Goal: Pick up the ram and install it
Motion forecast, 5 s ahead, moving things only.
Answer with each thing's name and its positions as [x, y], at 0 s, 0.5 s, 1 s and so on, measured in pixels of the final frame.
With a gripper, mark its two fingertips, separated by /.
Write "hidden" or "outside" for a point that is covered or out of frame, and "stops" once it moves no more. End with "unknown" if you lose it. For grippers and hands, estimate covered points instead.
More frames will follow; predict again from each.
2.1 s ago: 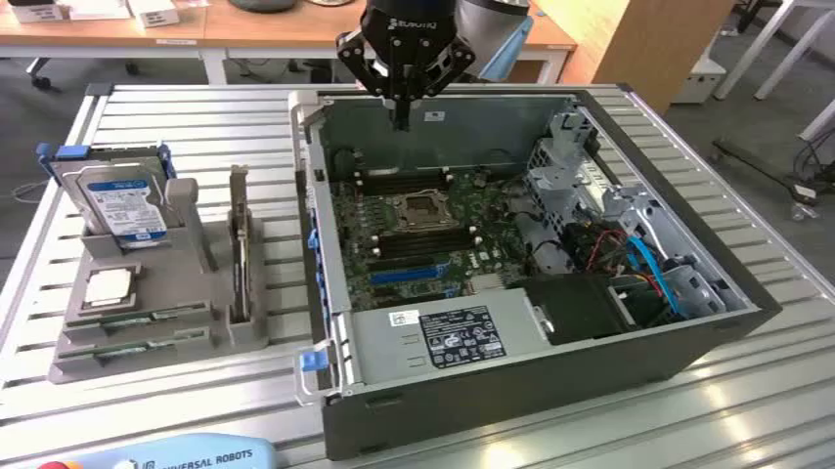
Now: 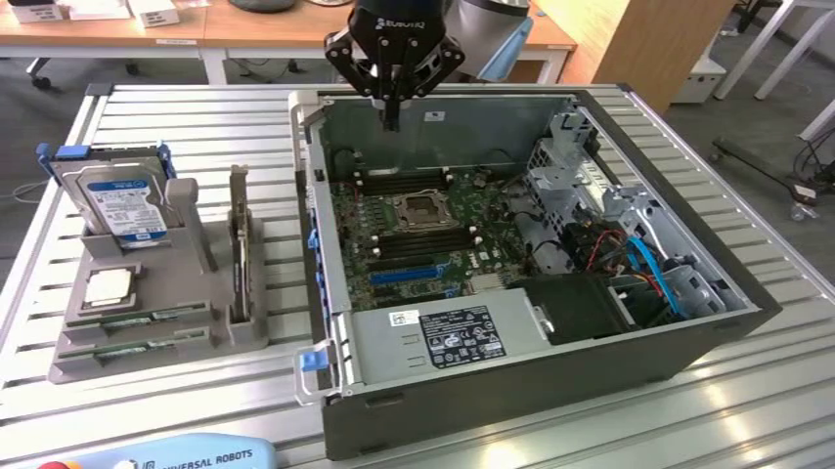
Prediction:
gripper: [389, 127]/[389, 127] [383, 128]/[383, 128] [374, 128]/[374, 128] [367, 129]/[367, 129] [357, 129]/[357, 129] [348, 130]/[348, 130] [339, 130]/[339, 130] [328, 131]/[328, 131] [318, 131]/[317, 131] [307, 132]/[307, 132] [297, 132]/[297, 132]

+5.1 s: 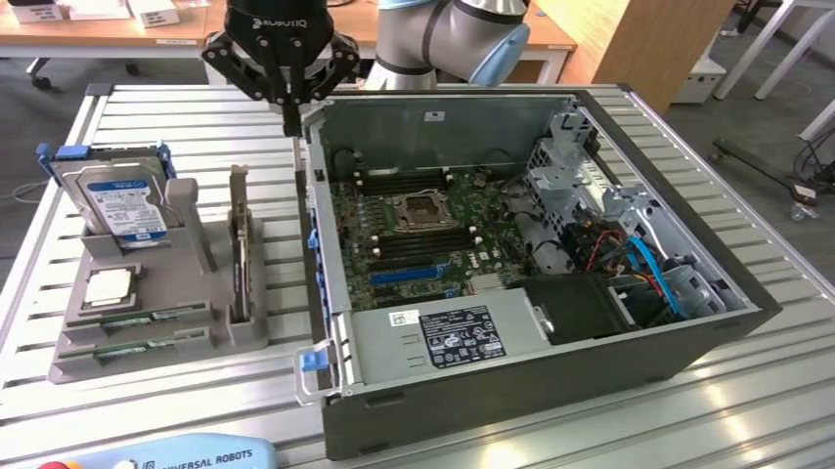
gripper: [295, 132]/[295, 132] [284, 133]/[284, 133] [274, 133]/[274, 133] [264, 134]/[264, 134] [253, 134]/[253, 134] [241, 135]/[241, 135] [229, 135]/[228, 135] [217, 136]/[216, 136] [205, 136]/[204, 136] [192, 137]/[192, 137] [180, 137]/[180, 137]

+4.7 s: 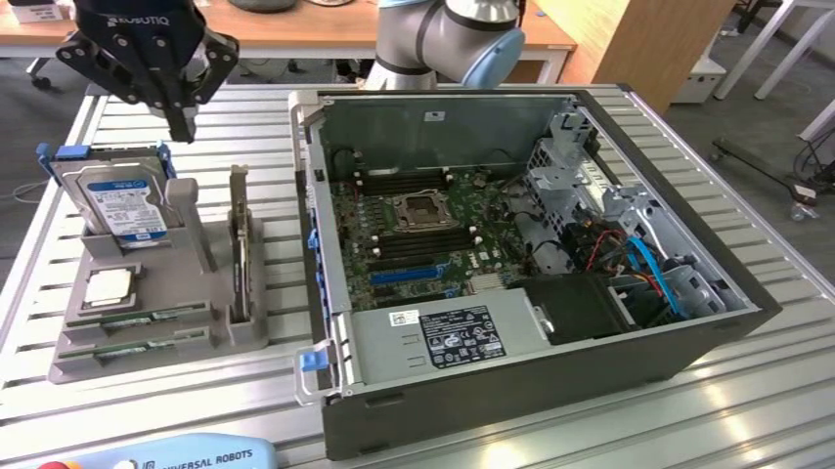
gripper: [188, 137]/[187, 137] [175, 138]/[175, 138] [163, 138]/[163, 138] [152, 139]/[151, 139] [140, 139]/[140, 139] [128, 140]/[128, 140] [122, 140]/[122, 140] [122, 140]/[122, 140] [116, 142]/[116, 142] [112, 145]/[111, 145] [109, 151]/[109, 151]

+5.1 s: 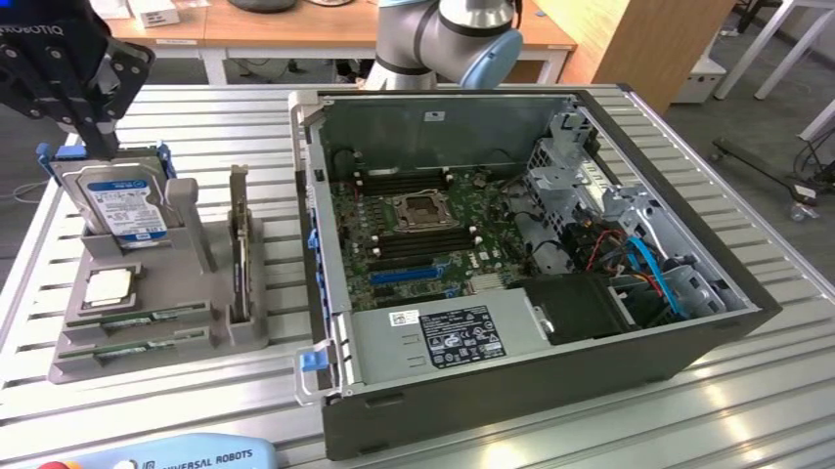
gripper: [109, 153]/[108, 153] [106, 159]/[106, 159] [104, 165]/[104, 165] [102, 171]/[101, 171] [99, 177]/[99, 177] stops

